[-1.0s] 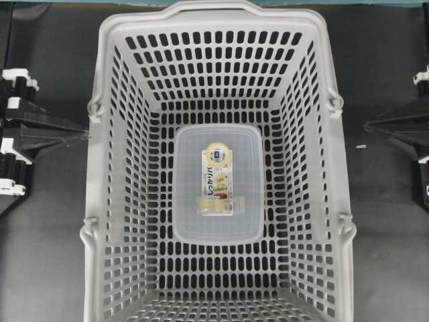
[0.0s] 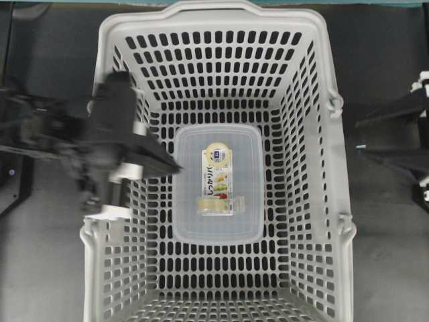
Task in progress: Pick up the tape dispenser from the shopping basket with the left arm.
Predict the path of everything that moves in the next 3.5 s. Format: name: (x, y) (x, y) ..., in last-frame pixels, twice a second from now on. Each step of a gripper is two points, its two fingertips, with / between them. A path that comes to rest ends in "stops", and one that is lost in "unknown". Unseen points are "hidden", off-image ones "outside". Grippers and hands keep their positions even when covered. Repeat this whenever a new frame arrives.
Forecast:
clear tape dispenser with yellowish tape: (221, 205) (221, 205) (221, 204) (226, 195) (232, 185) (234, 182) (233, 183) (232, 185)
left gripper: (181, 167)/(180, 170) (221, 170)/(220, 184) (219, 168)/(216, 213) (222, 169)/(220, 204) (225, 170)/(224, 194) (226, 172)/(225, 191) (225, 174)/(223, 193) (223, 175)/(222, 194)
right gripper: (355, 124)/(361, 152) (359, 115)/(363, 156) (363, 112)/(367, 155) stops

